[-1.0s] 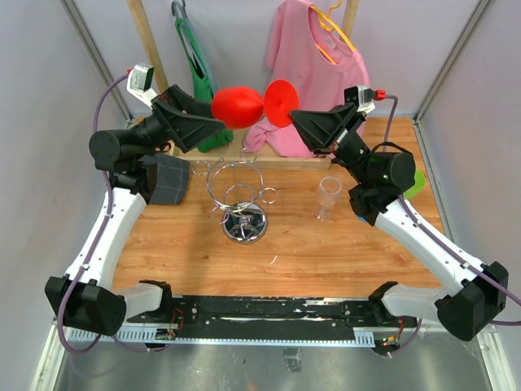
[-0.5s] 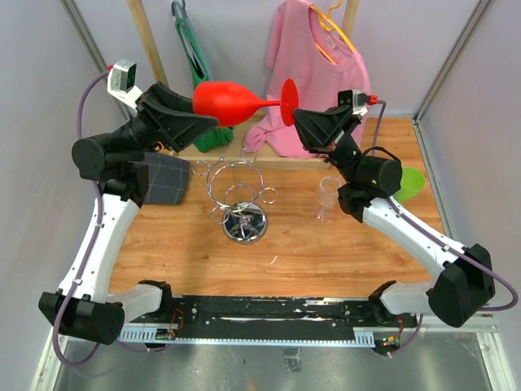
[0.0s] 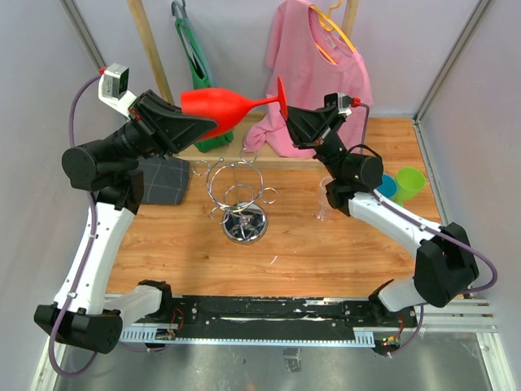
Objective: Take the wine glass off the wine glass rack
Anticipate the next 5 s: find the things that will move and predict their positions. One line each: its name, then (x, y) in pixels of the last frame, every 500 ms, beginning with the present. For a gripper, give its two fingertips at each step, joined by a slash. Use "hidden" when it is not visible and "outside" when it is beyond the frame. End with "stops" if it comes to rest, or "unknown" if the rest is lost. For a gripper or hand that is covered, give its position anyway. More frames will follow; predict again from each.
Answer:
red wine glass: (225, 108) (251, 91) (326, 111) (329, 184) (308, 216) (300, 212) (305, 214) (301, 206) stops
robot's left gripper: (216, 119)/(216, 119) (223, 75)/(223, 75) (318, 123)/(318, 123) (329, 202)/(329, 202) (303, 232)/(303, 233) (298, 226)/(298, 226) (305, 224)/(305, 224) (301, 217)/(301, 217) (298, 216)/(298, 217) (298, 211)/(297, 222) (301, 201)/(300, 216)
robot's right gripper: (282, 109)/(281, 109) (312, 138)/(296, 138) (396, 183)/(407, 176) (431, 207)/(454, 216) (433, 209)/(456, 220) (437, 211)/(459, 222) (439, 213)/(460, 223) (442, 215)/(461, 225) (442, 215)/(461, 225) (439, 214)/(458, 224) (435, 212)/(454, 223)

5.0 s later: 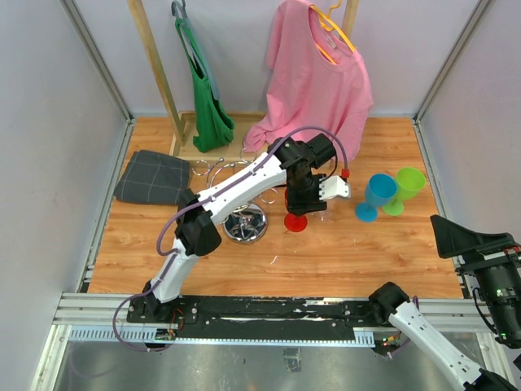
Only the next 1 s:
robot's left gripper: (300, 202)/(300, 217) (311, 162)/(311, 184) (135, 107)/(159, 115)
robot's right gripper: (435, 213)/(455, 223) (418, 196)/(442, 208) (327, 165)/(361, 165)

